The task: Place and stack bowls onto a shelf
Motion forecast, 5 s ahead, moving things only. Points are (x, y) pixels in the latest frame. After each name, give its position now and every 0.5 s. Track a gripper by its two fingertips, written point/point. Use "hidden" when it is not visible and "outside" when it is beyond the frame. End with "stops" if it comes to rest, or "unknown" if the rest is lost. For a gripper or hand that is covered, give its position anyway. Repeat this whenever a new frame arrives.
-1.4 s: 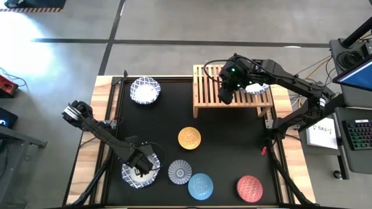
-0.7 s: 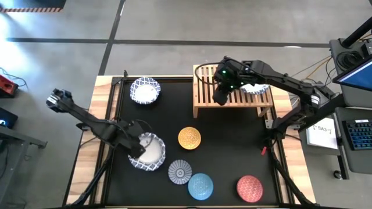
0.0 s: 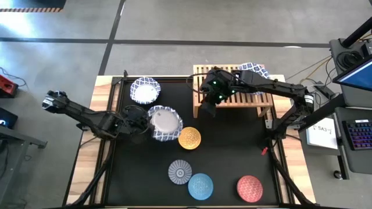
blue-and-white lattice bowl: (164, 123) (170, 116) (175, 109) (181, 102) (183, 103) (186, 102) (199, 85) (215, 72) (229, 63) (239, 57) (246, 64)
left gripper: (154, 126)/(152, 128) (159, 120)/(157, 122) (164, 113)/(163, 116) (170, 107)/(169, 110) (170, 100)/(168, 115) (176, 105)/(172, 116) (177, 106)/(172, 117) (176, 110)/(169, 119) (175, 107)/(168, 120) (174, 108)/(167, 120) (171, 106)/(165, 119)
right gripper: (203, 101)/(208, 111) (201, 100)/(205, 111) (198, 98)/(201, 111) (195, 97)/(198, 110) (197, 102)/(199, 106) (200, 100)/(202, 104) (213, 82)/(214, 85) (229, 68)/(231, 70) (243, 61)/(246, 63) (253, 58)/(256, 59) (259, 66)/(262, 67)

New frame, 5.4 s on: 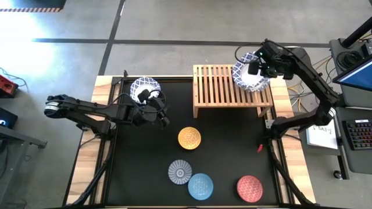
blue-and-white patterned bowl: (145, 91) (145, 91) (145, 91) (145, 91) (145, 91) (145, 91) (145, 91) (145, 91) (145, 91) (145, 91) (153, 102)
left gripper: (170, 105)/(164, 118) (170, 105)/(164, 118) (170, 105)/(164, 118) (170, 104)/(164, 118) (170, 104)/(164, 118) (170, 104)/(164, 118) (164, 103)/(159, 115) (156, 100)/(151, 111) (148, 98)/(144, 107) (146, 99)/(143, 104) (150, 111)/(149, 114)
right gripper: (263, 73)/(266, 74) (264, 75)/(267, 76) (263, 75)/(268, 77) (261, 74)/(271, 77) (261, 73)/(272, 75) (261, 71)/(273, 74) (256, 78)/(266, 83) (250, 87)/(258, 94) (243, 96)/(249, 106) (241, 98)/(247, 108) (236, 105)/(241, 115)

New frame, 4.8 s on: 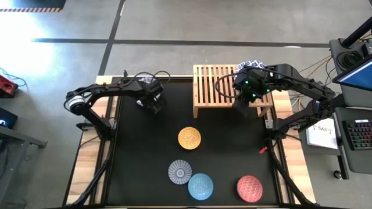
blue-and-white patterned bowl: (146, 92) (161, 115) (176, 138) (183, 153) (190, 167) (197, 180) (202, 182) (202, 184) (198, 177) (204, 166) (211, 126)
left gripper: (146, 100)/(144, 104) (155, 123)/(155, 126) (164, 146)/(166, 149) (171, 159)/(172, 162) (177, 171)/(177, 174) (184, 182)/(183, 185) (187, 181)/(185, 186) (189, 180)/(184, 189) (188, 179)/(179, 191) (189, 168)/(183, 180) (185, 157)/(182, 169)
right gripper: (241, 98)/(246, 107) (231, 113)/(235, 124) (222, 128)/(225, 140) (219, 144)/(222, 156) (216, 160)/(220, 172) (214, 174)/(218, 186) (215, 177)/(217, 184) (215, 179)/(217, 182) (212, 172)/(214, 175) (216, 162)/(217, 165) (223, 127)/(223, 130)

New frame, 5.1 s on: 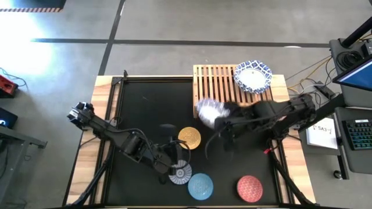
blue-and-white patterned bowl: (213, 113) (228, 79) (238, 63) (243, 64) (249, 69) (252, 72) (252, 72) stops
left gripper: (184, 154)/(181, 167) (182, 151)/(178, 163) (179, 149)/(176, 161) stops
right gripper: (225, 115)/(225, 118) (235, 85)/(235, 89) (242, 71)/(242, 75) (247, 74)/(247, 77) (252, 80)/(252, 83) (255, 83)/(255, 87) (254, 82)/(256, 88) (254, 80)/(257, 91) (251, 83)/(254, 95) (242, 100)/(245, 113) (238, 138)/(244, 149)

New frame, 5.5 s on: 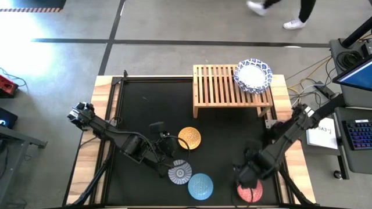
red patterned bowl: (250, 189) (250, 189) (250, 189) (250, 190) (243, 189) (227, 173) (218, 135) (217, 110) (217, 98) (215, 90) (213, 85)
right gripper: (243, 171)/(253, 178) (246, 180)/(256, 176) (249, 183)/(256, 176) (250, 182)/(253, 178) (245, 182)/(247, 179) (233, 166)/(236, 164) (227, 131)/(229, 129) (226, 106)/(229, 105) (225, 94)/(228, 93) (223, 85)/(226, 84) (220, 80)/(223, 78)

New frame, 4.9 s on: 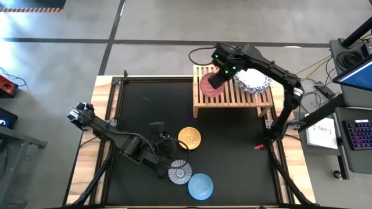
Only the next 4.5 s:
left gripper: (177, 150)/(173, 163) (177, 150)/(173, 163) (176, 150)/(173, 163) (176, 150)/(173, 163) (177, 151)/(173, 163) (178, 153)/(174, 165) (179, 164)/(173, 174) (180, 169)/(173, 178) (180, 172)/(173, 180) (181, 174)/(173, 182)
right gripper: (220, 80)/(223, 78) (222, 80)/(225, 78) (221, 78)/(225, 76) (219, 80)/(228, 74) (222, 80)/(231, 77) (224, 87)/(233, 86) (222, 117)/(229, 124) (221, 133)/(228, 143) (221, 140)/(228, 150) (221, 146)/(228, 156)

